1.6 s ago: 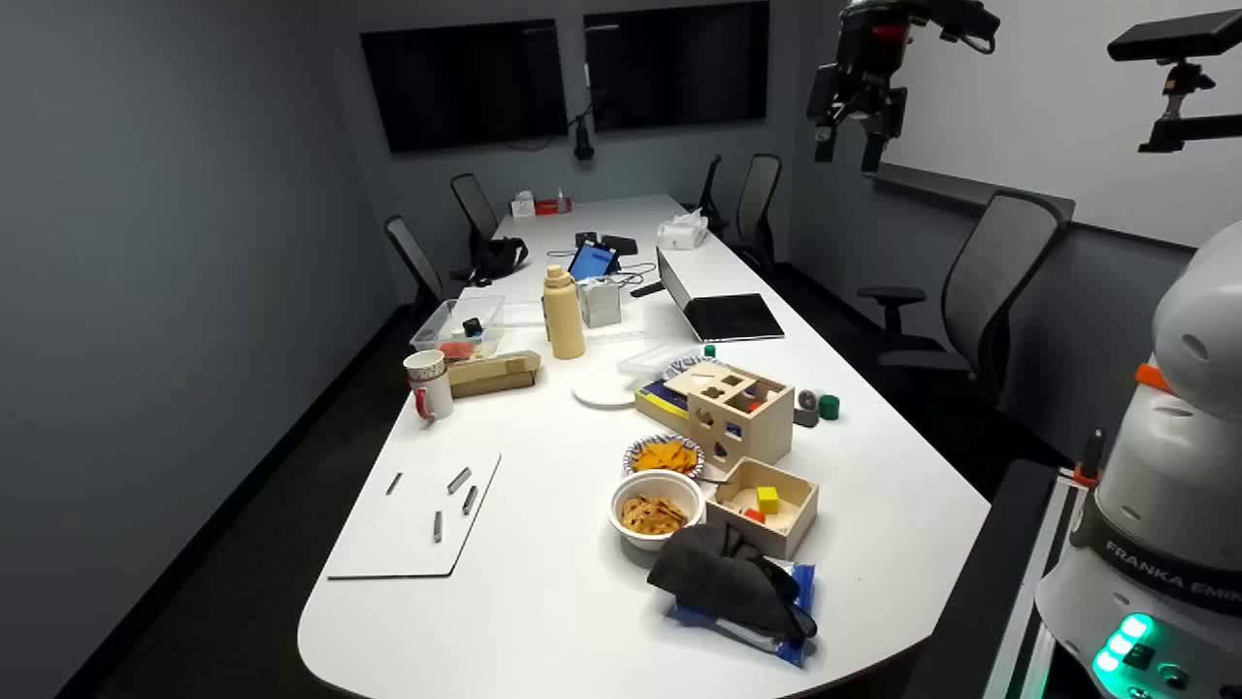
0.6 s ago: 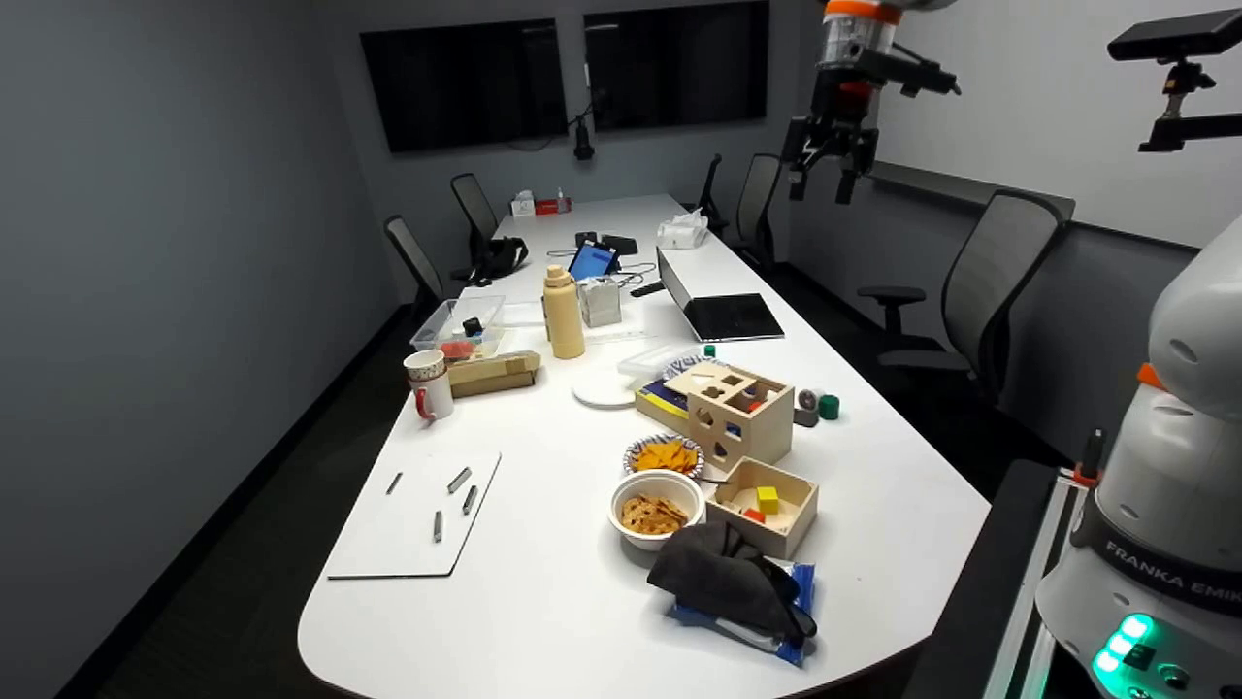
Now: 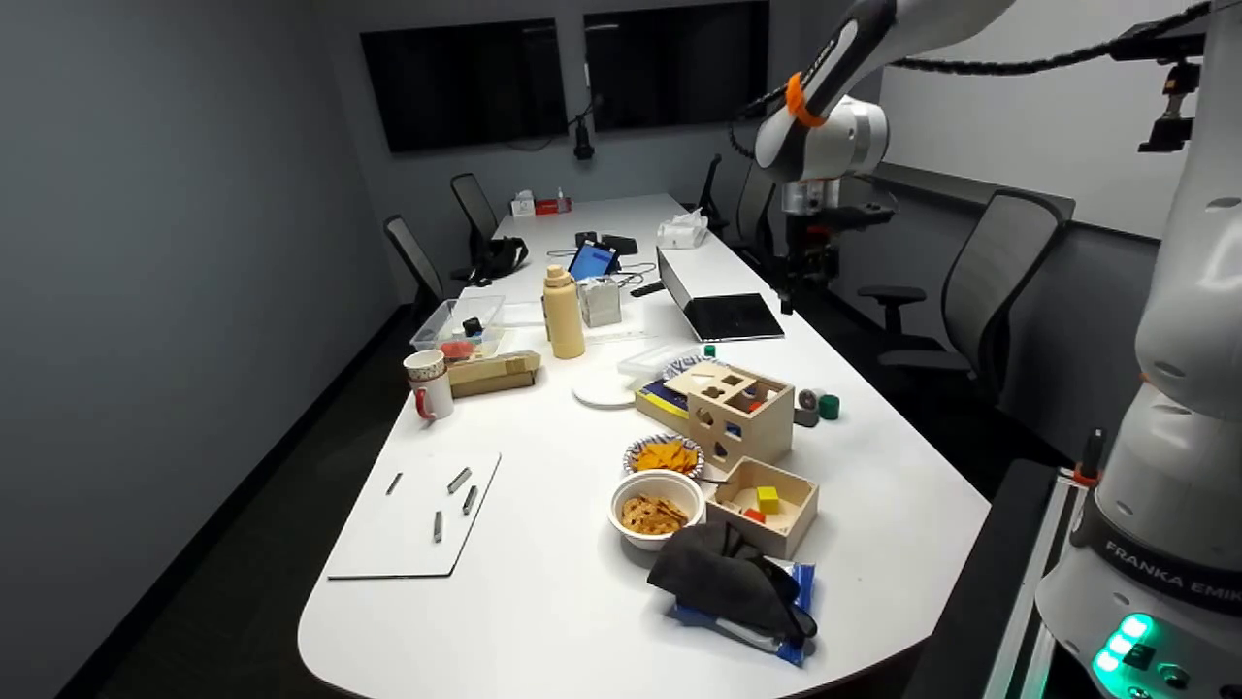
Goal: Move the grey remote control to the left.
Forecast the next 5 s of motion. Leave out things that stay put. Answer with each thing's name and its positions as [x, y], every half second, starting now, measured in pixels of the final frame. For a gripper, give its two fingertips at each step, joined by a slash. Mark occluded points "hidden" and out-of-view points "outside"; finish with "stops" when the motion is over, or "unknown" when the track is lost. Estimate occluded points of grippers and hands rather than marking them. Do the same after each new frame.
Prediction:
grey remote control: [792, 412] [792, 412] [792, 412] [792, 412] [792, 412] [792, 412] [792, 411] [793, 411] [793, 410] [794, 402] [795, 387]
gripper: [820, 303]/[789, 313] [818, 339]/[793, 348] [810, 364]/[787, 375] [803, 383]/[782, 396] [802, 397]/[784, 412] [799, 402]/[782, 419] [796, 402]/[779, 419] [795, 405]/[783, 418] [795, 405]/[785, 414] [797, 400]/[786, 408] [799, 383]/[786, 389]

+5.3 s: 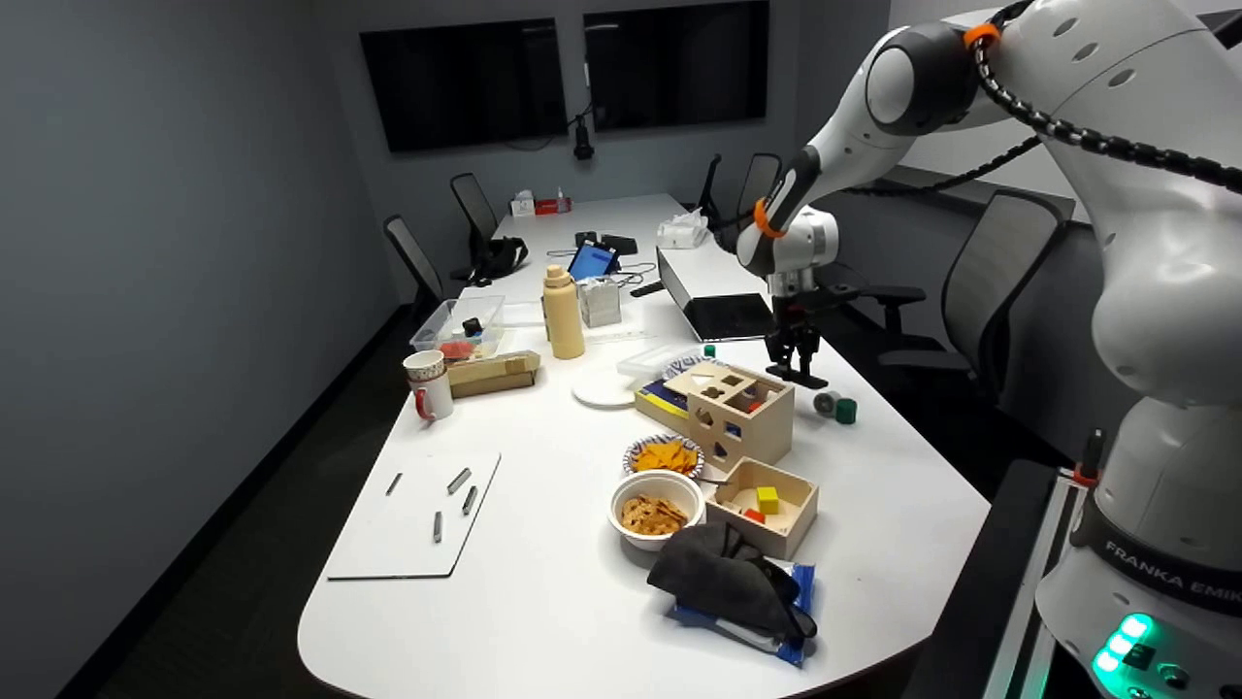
grey remote control: [796, 377] [818, 373] [835, 406] [843, 437] [845, 457] [841, 469] [828, 475] [814, 476] [806, 483] stops
gripper: [805, 375]/[790, 380] [829, 371]/[810, 376] [847, 405]/[825, 409] [855, 438]/[830, 440] [859, 461]/[832, 461] [852, 469]/[827, 471] [840, 474]/[818, 478] [824, 473]/[804, 479] [815, 472]/[793, 478] [821, 459]/[786, 466] [829, 425]/[793, 429]

